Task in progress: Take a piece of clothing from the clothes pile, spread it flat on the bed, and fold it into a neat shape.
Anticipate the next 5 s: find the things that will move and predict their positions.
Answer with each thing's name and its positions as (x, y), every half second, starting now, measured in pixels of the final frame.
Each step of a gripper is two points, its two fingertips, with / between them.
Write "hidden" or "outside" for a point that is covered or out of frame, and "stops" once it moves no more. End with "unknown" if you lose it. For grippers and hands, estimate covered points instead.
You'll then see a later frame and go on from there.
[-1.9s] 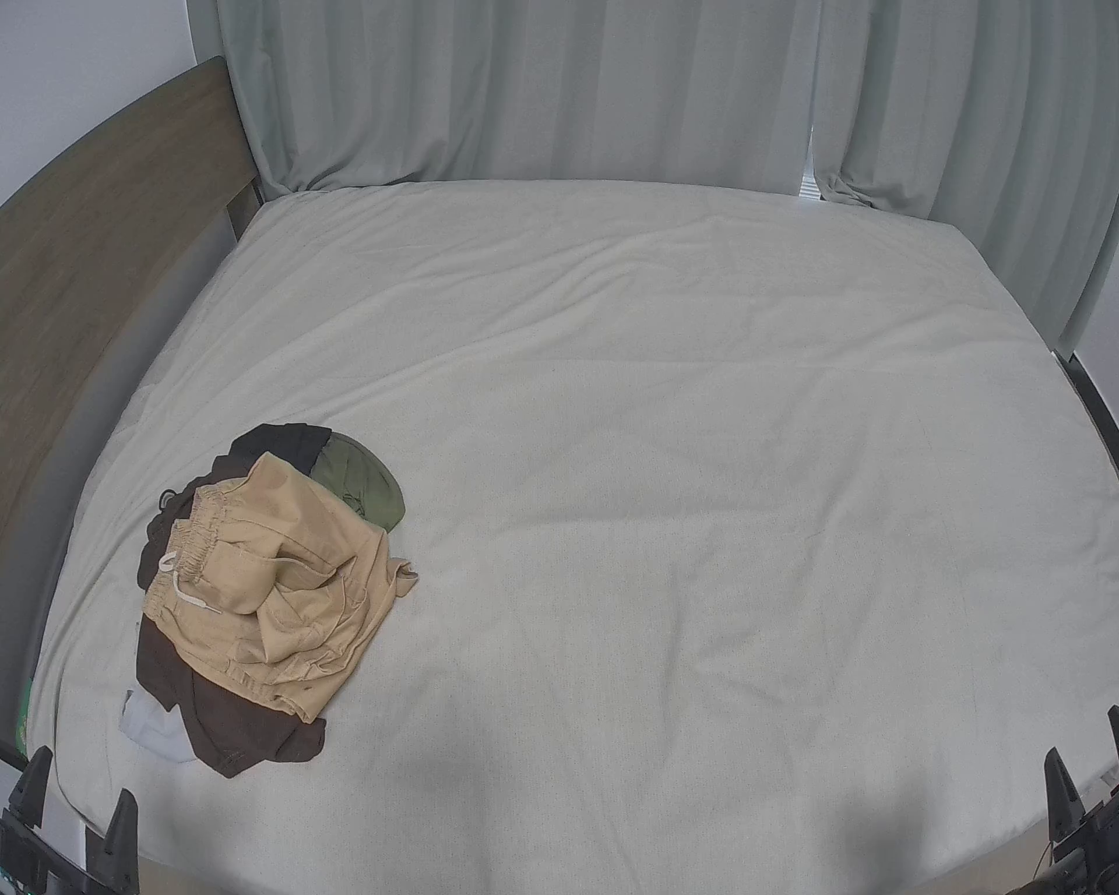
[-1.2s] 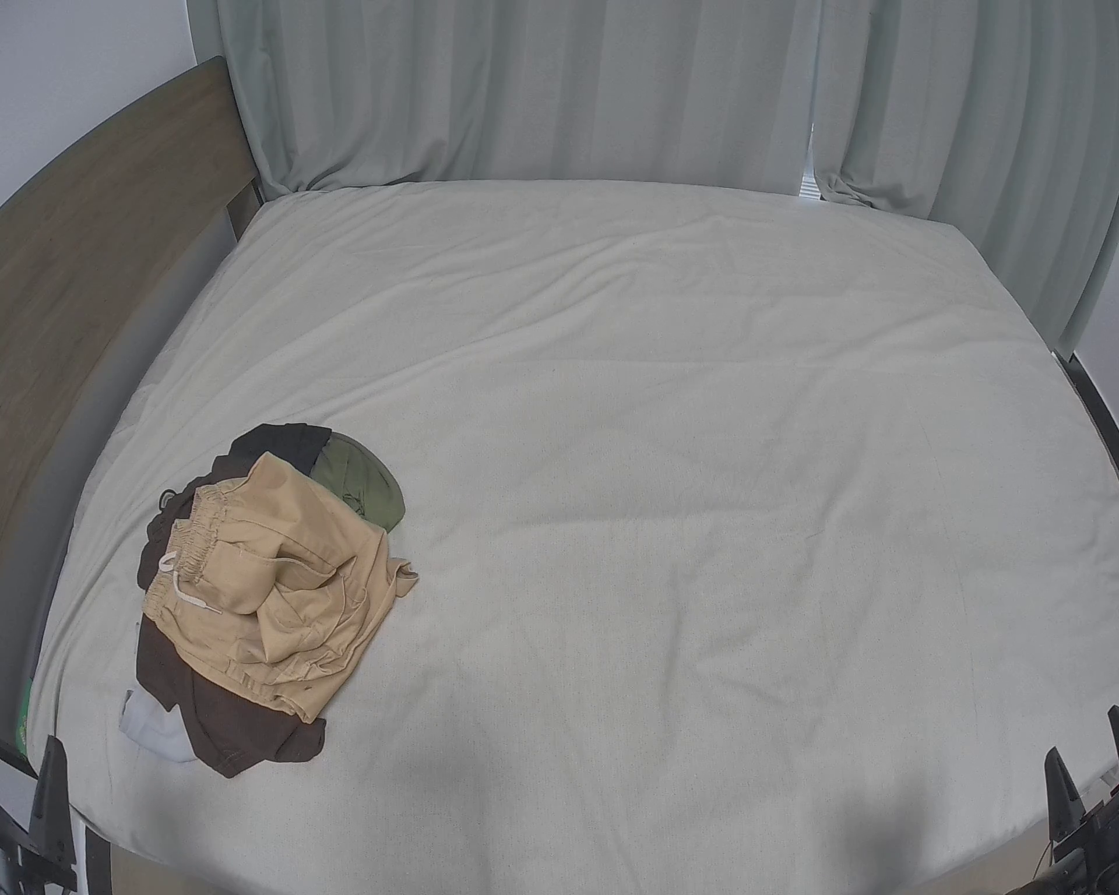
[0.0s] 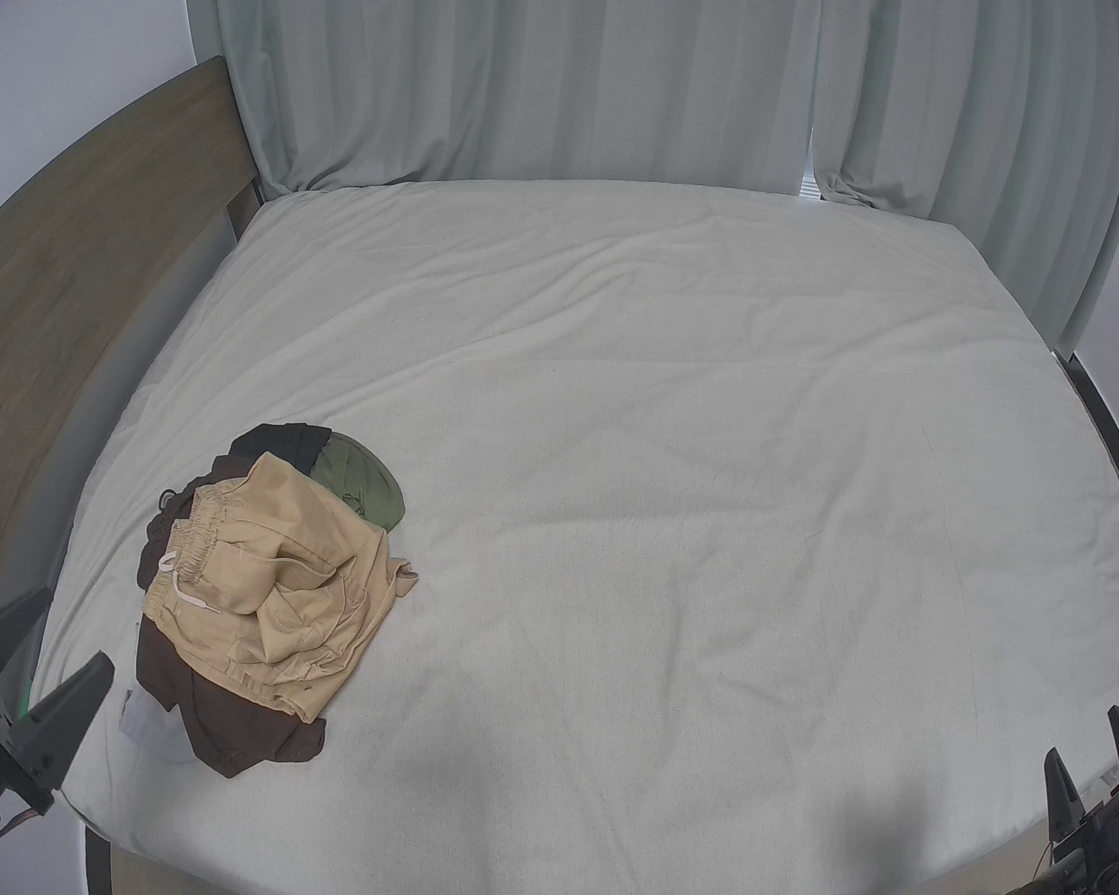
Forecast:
robot's left gripper: (47, 588)/(102, 655) (107, 579)/(151, 633) (128, 527)/(161, 561) (138, 507)/(165, 517) (145, 484)/(174, 487) (165, 500)/(194, 503) (161, 517)/(190, 519) (187, 526)/(217, 529) (205, 529)/(234, 535) (226, 529)/(257, 537) (247, 538)/(280, 552)

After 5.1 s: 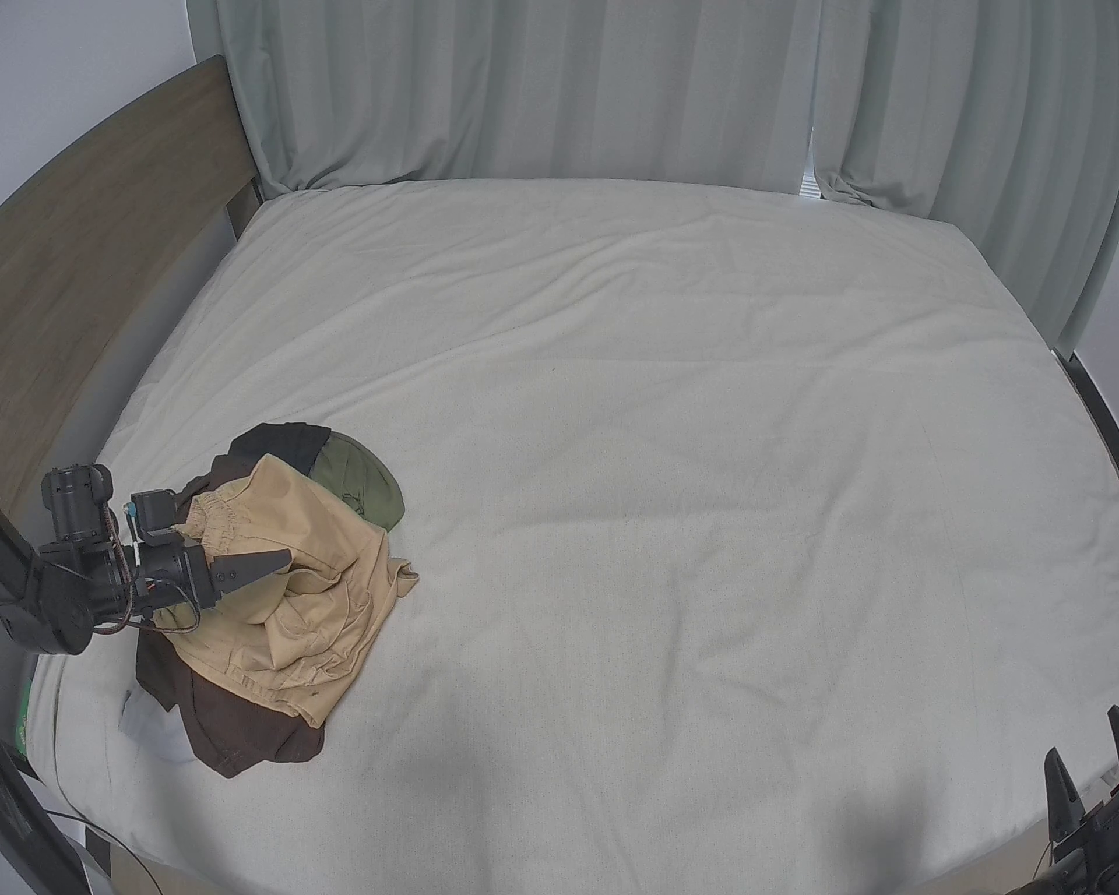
tan drawstring shorts: (280, 591) (282, 595) (284, 597) (285, 599) (289, 602) (299, 607) (312, 612) (338, 622) (364, 625) (395, 625) (432, 625)
robot's left gripper: (251, 539)/(285, 554) (267, 560)/(271, 562) (265, 556)/(267, 557) (269, 557)/(271, 558) (277, 544)/(279, 546) (291, 544)/(293, 546) (335, 565)/(337, 567) (376, 557)/(379, 559) (425, 560)/(428, 562) (494, 516)/(498, 516) (542, 499)/(546, 498)

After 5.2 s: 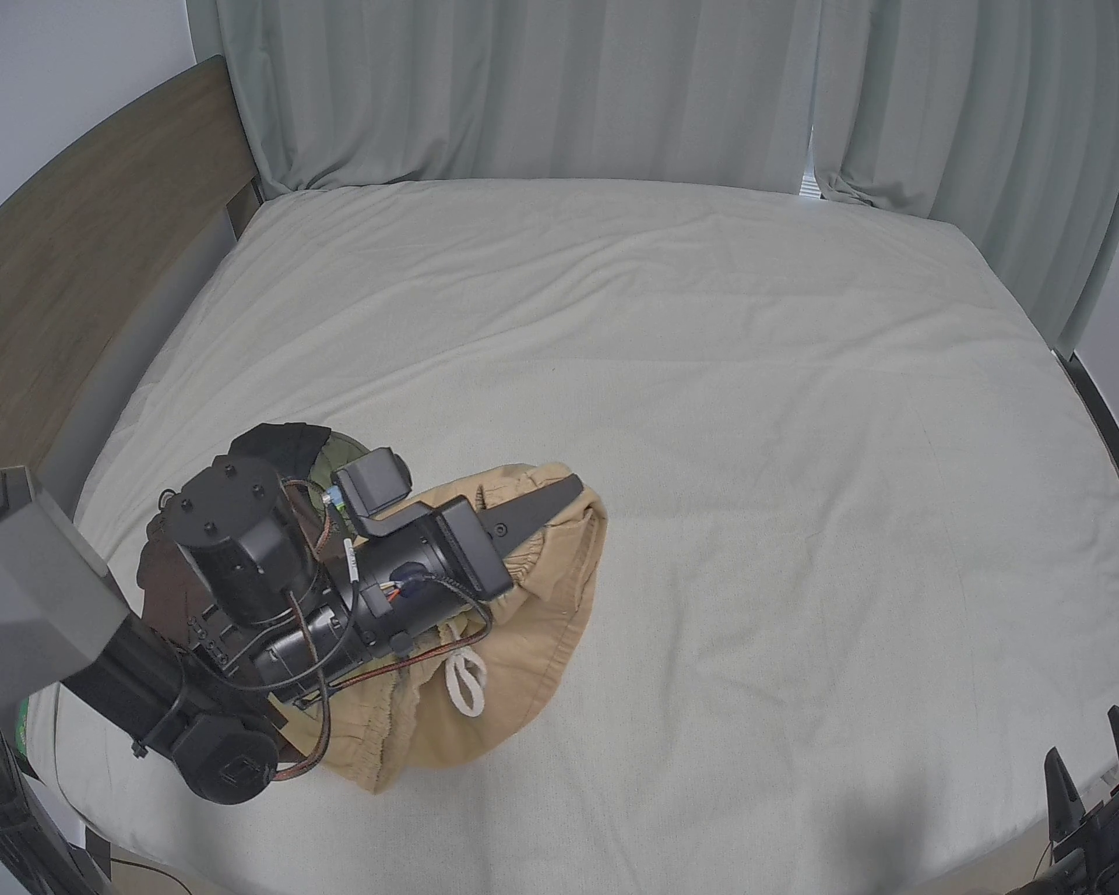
tan drawstring shorts: (448, 626) (515, 636) (582, 647) (673, 642) (740, 631) (813, 577) (751, 596) (688, 614) (645, 627) (634, 633) (626, 643)
robot's left gripper: (571, 483)/(575, 482) (662, 468)/(666, 466) (748, 440)/(753, 438) (833, 425)/(838, 422) (908, 410)/(914, 407) (959, 255)/(965, 249) (835, 334)/(840, 329) (649, 449)/(653, 446) (579, 453)/(582, 451) (527, 492)/(530, 491) (470, 510)/(474, 509)

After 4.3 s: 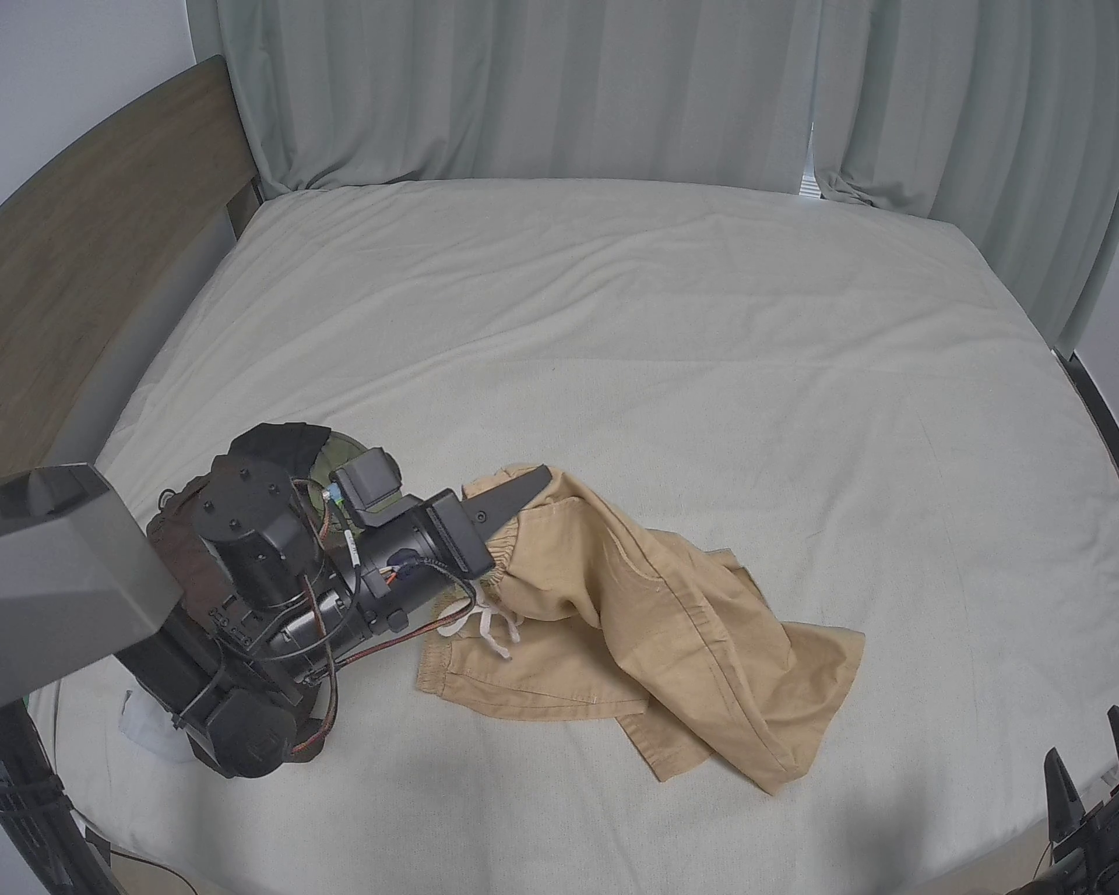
tan drawstring shorts: (636, 629) (629, 639) (622, 648) (618, 651) (615, 651) (613, 650) (612, 650) (609, 651) (605, 651) stops
robot's left gripper: (542, 473)/(545, 472) (492, 494)/(495, 493) (446, 533)/(449, 533) (435, 551)/(438, 550) (429, 546)/(432, 546) (419, 540)/(422, 540) (417, 540)/(420, 539) (412, 544)/(415, 543) (388, 542)/(391, 541) (391, 547)/(394, 547) (396, 549)/(399, 549)
robot's right gripper: (1057, 745)/(1114, 705) (1056, 745)/(1114, 705) (1056, 745)/(1114, 705) (1057, 745)/(1114, 706) (1083, 723)/outside (1082, 724)/(1104, 677) (1061, 648)/(1066, 592) (933, 675)/(949, 613) (845, 723)/(887, 681) (791, 744)/(840, 712) (763, 787)/(814, 763)

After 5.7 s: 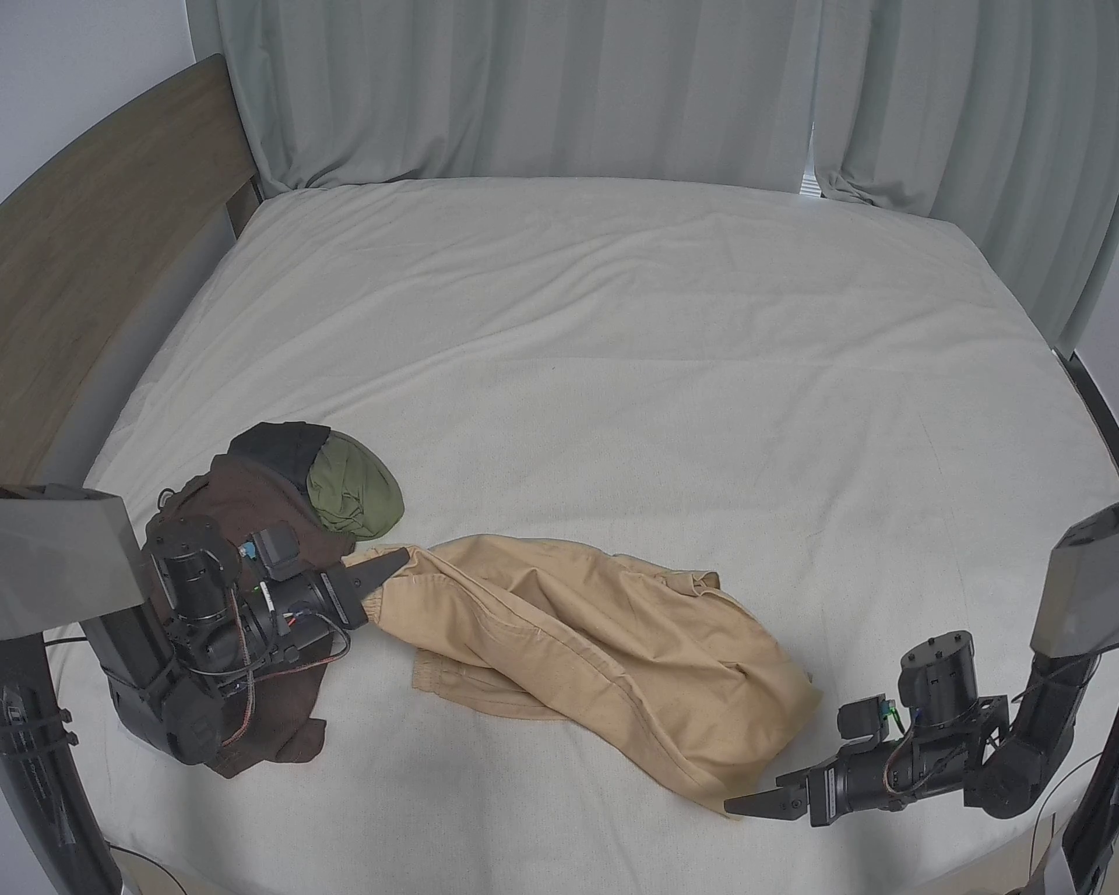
robot's left gripper: (401, 553)/(405, 553) (401, 553)/(405, 553) (402, 555)/(405, 554) (408, 560)/(411, 559) (408, 560)/(411, 560) (409, 571)/(412, 571) (411, 584)/(414, 584) (416, 586)/(419, 586) (417, 585)/(420, 585) (416, 581)/(419, 581) (415, 563)/(418, 563)
robot's right gripper: (728, 800)/(779, 776) (707, 820)/(759, 797) (695, 840)/(748, 819) (693, 825)/(745, 802) (717, 810)/(720, 808) (754, 708)/(756, 707) (794, 605)/(796, 606) (767, 604)/(794, 615) (730, 611)/(768, 621) (720, 609)/(757, 617) (740, 604)/(742, 605)

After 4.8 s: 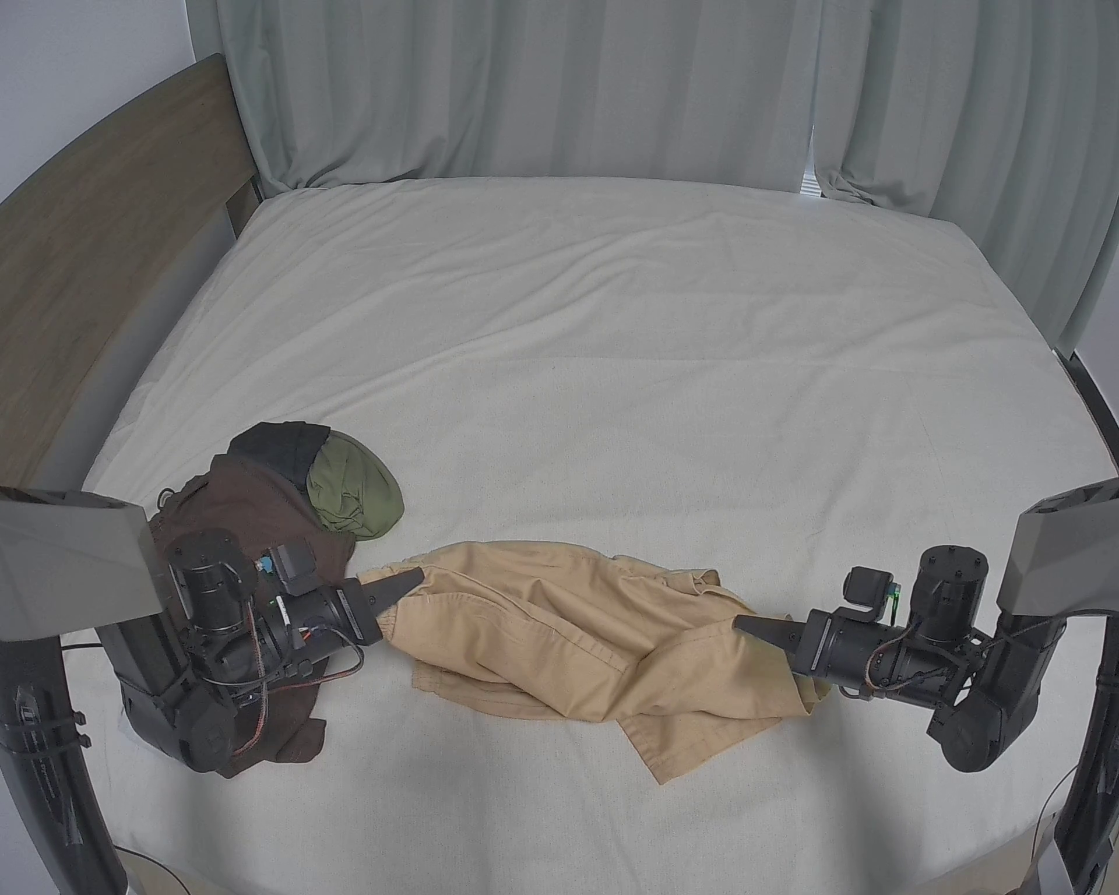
tan drawstring shorts: (605, 643) (603, 638) (599, 624) (596, 599) (595, 577) (597, 560) (599, 550) (602, 543) (603, 542) (603, 538) (601, 530)
robot's left gripper: (416, 572)/(419, 572) (409, 541)/(412, 541) (398, 505)/(401, 505) (381, 460)/(383, 459) (358, 436)/(360, 435) (347, 425)/(350, 424) (343, 419)/(346, 418) (339, 412)/(341, 411) (338, 412)/(341, 411) (336, 407)/(339, 406) (352, 390)/(355, 388)
robot's right gripper: (739, 615)/(742, 616) (747, 576)/(749, 577) (764, 546)/(766, 546) (803, 482)/(804, 482) (835, 437)/(836, 438) (856, 417)/(857, 418) (871, 405)/(872, 406) (885, 393)/(886, 394) (890, 390)/(891, 391) (888, 381)/(889, 382) (855, 343)/(856, 343)

